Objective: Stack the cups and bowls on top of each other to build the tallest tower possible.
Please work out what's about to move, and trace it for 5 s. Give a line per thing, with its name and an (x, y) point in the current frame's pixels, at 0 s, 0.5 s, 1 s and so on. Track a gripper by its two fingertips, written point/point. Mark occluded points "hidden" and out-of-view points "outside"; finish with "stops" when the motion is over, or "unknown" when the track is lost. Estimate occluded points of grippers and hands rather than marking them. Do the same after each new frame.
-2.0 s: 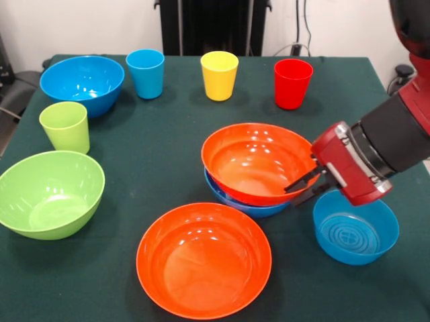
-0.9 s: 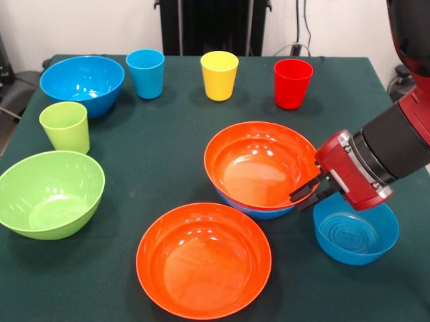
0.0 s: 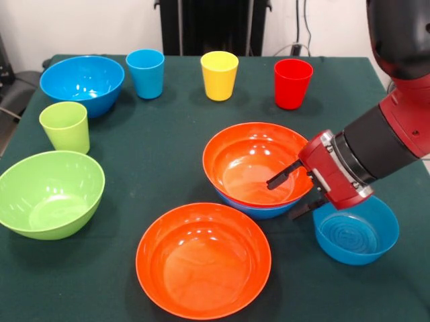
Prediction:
robot gripper: (268, 185)/(290, 217) (264, 183)/(285, 215) (264, 173)/(287, 207) (267, 146)/(293, 182) (244, 123)/(269, 161) (213, 109)/(234, 147) (194, 106)/(212, 142) (186, 100)/(203, 136) (185, 81)/(199, 118) (185, 70)/(198, 107) (181, 68)/(193, 106)

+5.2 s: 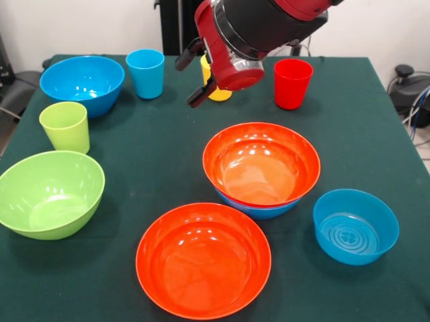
robot gripper: (177, 67)/(189, 105) (168, 64)/(180, 102) (155, 70)/(167, 108) (135, 106)/(158, 140) (115, 119)/(145, 149) (87, 97)/(123, 125) (98, 87)/(135, 113) (106, 85)/(142, 109) (106, 90)/(143, 113) (108, 95)/(145, 118) (103, 98)/(140, 121)

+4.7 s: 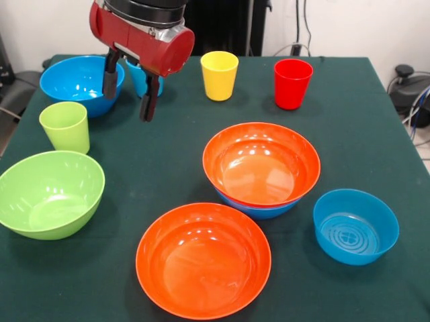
robot gripper: (109, 97)/(146, 120) (99, 99)/(136, 122) (87, 100)/(123, 123) (73, 95)/(108, 118) (69, 91)/(104, 113) (73, 98)/(108, 118) (69, 108)/(103, 127) (71, 111)/(104, 129) (76, 115)/(110, 133) (76, 116)/(110, 134) (67, 113)/(102, 131)

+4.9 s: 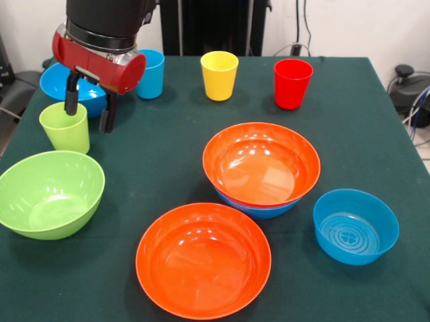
robot gripper: (71, 114)/(105, 132) (53, 107)/(87, 125) (51, 107)/(85, 125) (52, 121)/(84, 139) (54, 129)/(85, 146) (59, 128)/(89, 145) (63, 130)/(93, 147) (66, 132)/(95, 148) (68, 133)/(97, 149) (74, 127)/(103, 143) (86, 109)/(113, 127)

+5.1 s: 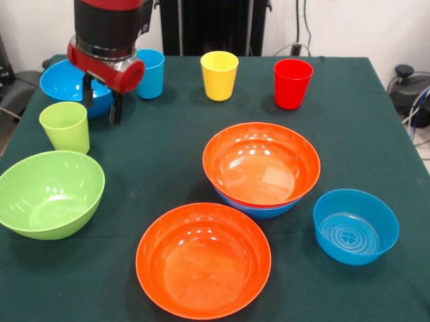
green cup: (67, 128) (67, 128) (67, 128) (67, 128) (67, 128) (75, 128) (78, 125) (76, 120) (86, 106) (117, 93) (150, 83)
robot gripper: (88, 106)/(116, 123) (87, 97)/(114, 113) (75, 96)/(101, 112) (67, 101)/(91, 117) (72, 115)/(96, 130) (87, 125)/(107, 141) (90, 127)/(101, 138) (87, 124)/(93, 129) (98, 111)/(105, 116) (130, 99)/(138, 104) (166, 93)/(174, 98)

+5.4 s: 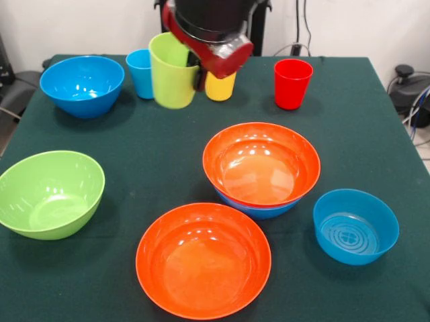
green cup: (175, 70) (206, 85) (217, 101) (227, 99) (233, 110) (246, 126) (261, 130) (259, 132) (240, 144) (230, 148) (228, 148)
robot gripper: (190, 86)/(198, 91) (221, 106)/(228, 111) (230, 123)/(238, 127) (241, 119)/(249, 124) (250, 129)/(258, 134) (263, 142)/(272, 147) (276, 145)/(285, 149) (272, 147)/(281, 152) (252, 160)/(259, 165) (241, 165)/(248, 170) (239, 165)/(246, 170)

